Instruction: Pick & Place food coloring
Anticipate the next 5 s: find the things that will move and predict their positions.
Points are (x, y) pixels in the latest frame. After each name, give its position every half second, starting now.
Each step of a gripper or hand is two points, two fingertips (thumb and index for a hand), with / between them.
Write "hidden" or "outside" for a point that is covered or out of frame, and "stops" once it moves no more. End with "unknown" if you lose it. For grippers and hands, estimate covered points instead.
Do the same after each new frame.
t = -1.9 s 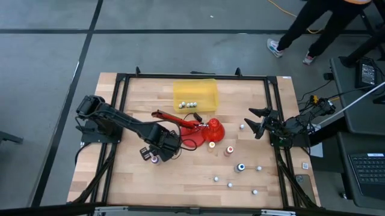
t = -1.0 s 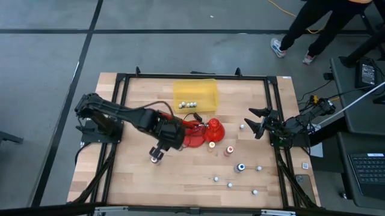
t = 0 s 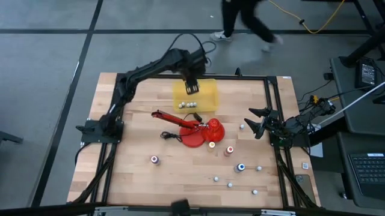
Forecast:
human hand: outside (174, 215)/(161, 209) (183, 213)/(161, 203) (186, 212)/(160, 202) (184, 211)/(156, 202) (178, 212)/(152, 201) outside outside outside outside outside
robot's left gripper: (192, 79)/(193, 83) (184, 81)/(186, 84) (182, 79)/(184, 83) (179, 83)/(181, 86) (177, 80)/(180, 83) (176, 78)/(180, 84) (181, 73)/(185, 84) (179, 127)/(171, 142) (158, 154)/(154, 169) (156, 150)/(159, 164) (154, 152)/(156, 163)

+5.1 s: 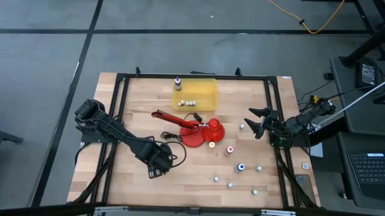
magenta food coloring bottle: hidden hidden hidden (181, 142) hidden hidden (186, 84) stops
human hand: outside outside outside outside outside outside (187, 212)/(164, 203) (191, 211)/(167, 201) (180, 213)/(164, 205) (170, 215)/(162, 208) outside
robot's left gripper: (155, 153)/(157, 163) (155, 157)/(156, 163) (159, 159)/(159, 164) (177, 134)/(177, 139) (187, 95)/(188, 100) (189, 80)/(191, 84) (187, 79)/(188, 82) (185, 80)/(187, 85) (187, 77)/(190, 84) (186, 69)/(190, 81) (165, 82)/(169, 95)

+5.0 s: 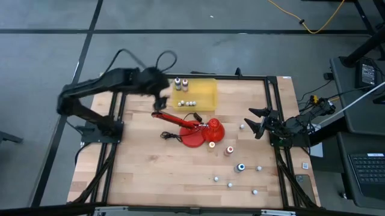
robot's left gripper: (165, 82)/(169, 95) (159, 113)/(158, 129) (151, 127)/(150, 140) (148, 116)/(151, 128) (145, 103)/(152, 111) (143, 93)/(150, 101) (140, 92)/(148, 100) (137, 89)/(146, 97) (137, 90)/(145, 96) (141, 92)/(148, 100) (140, 92)/(148, 100)

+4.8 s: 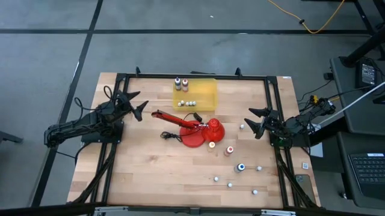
robot's right gripper: (244, 118)/(249, 109) (244, 118)/(249, 109) (244, 118)/(248, 109) (241, 106)/(249, 95) (237, 107)/(249, 104) (234, 120)/(247, 120) (236, 126)/(248, 126) (236, 126)/(246, 126) (239, 126)/(244, 126) (242, 125)/(244, 125) (244, 118)/(247, 117)

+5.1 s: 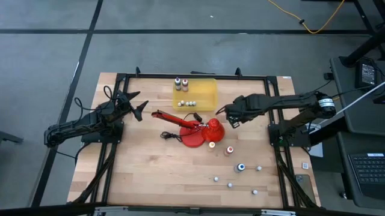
robot's right gripper: (244, 115)/(246, 114) (237, 95)/(239, 93) (222, 77)/(224, 75) (208, 83)/(209, 80) (200, 90)/(201, 88) (199, 98)/(200, 96) (199, 103)/(199, 101) (198, 105)/(199, 103) (198, 105)/(199, 102) (198, 100)/(200, 97) (210, 85)/(213, 81)

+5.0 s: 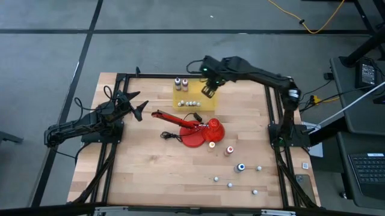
robot's right gripper: (210, 85)/(213, 81) (237, 107)/(243, 97) (257, 138)/(260, 128) (262, 162)/(264, 151) (262, 173)/(263, 162) (259, 175)/(260, 165) (258, 174)/(259, 166) (259, 172)/(259, 169) (259, 169)/(259, 166) (251, 147)/(252, 144) (238, 114)/(240, 112)

